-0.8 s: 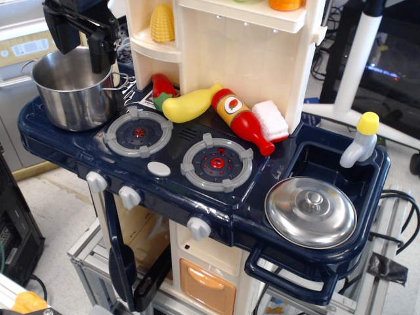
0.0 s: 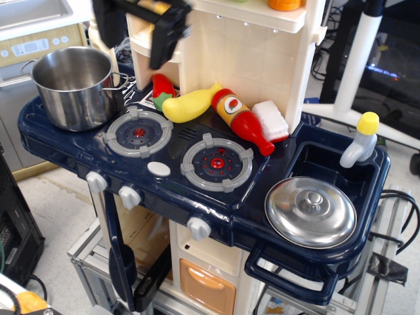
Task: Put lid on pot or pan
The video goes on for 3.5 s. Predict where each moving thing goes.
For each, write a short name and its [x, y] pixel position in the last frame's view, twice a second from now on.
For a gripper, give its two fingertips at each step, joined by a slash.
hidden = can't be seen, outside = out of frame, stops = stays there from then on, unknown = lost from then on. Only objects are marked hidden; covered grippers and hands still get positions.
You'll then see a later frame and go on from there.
silver metal lid: [310, 212] [310, 212] [310, 212] [310, 212] [314, 210] [287, 203] [191, 137] [95, 71]
black robot gripper: [112, 47]/[156, 68] [177, 96]/[223, 120] [243, 146]/[290, 171] [291, 192]/[339, 219] [303, 201]/[324, 213] [277, 196]/[295, 206] [186, 131]/[203, 140] [95, 66]/[112, 74]

